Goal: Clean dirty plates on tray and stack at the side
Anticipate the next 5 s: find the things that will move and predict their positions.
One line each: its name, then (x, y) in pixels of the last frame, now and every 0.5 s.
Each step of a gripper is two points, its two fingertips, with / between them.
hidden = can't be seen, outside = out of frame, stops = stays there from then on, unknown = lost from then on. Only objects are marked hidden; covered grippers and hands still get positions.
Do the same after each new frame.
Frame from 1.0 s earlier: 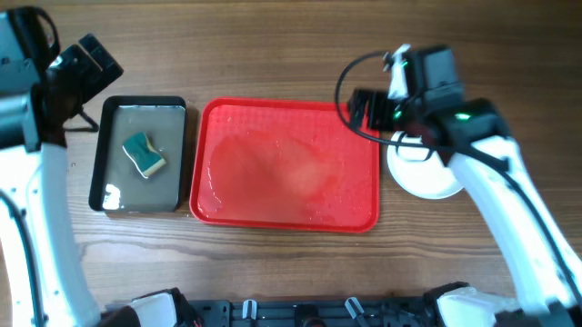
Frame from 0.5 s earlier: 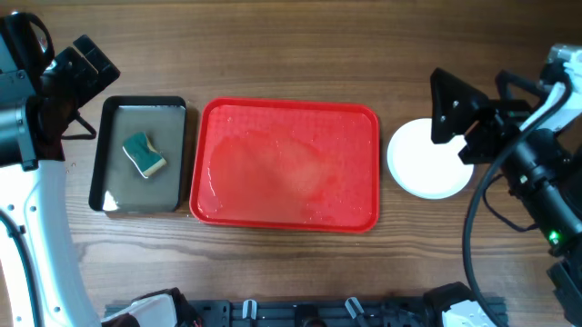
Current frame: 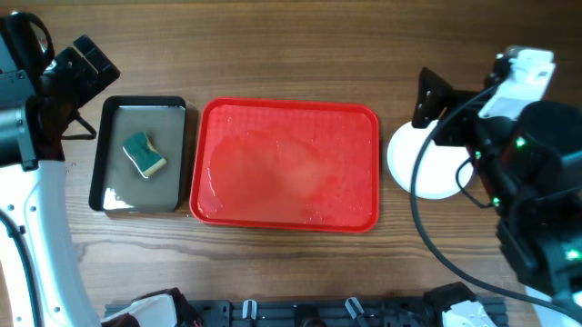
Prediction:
robot's left gripper: (52, 92)/(101, 57) (52, 92)/(101, 57) (52, 92)/(101, 57) (52, 92)/(101, 57) (51, 92)/(100, 57) (94, 133)/(140, 109) (126, 170)/(170, 157) (136, 179)/(178, 167) stops
robot's right gripper: (422, 71)/(484, 75) (414, 140)/(470, 128) (396, 171)/(443, 159) (392, 174)/(438, 163) stops

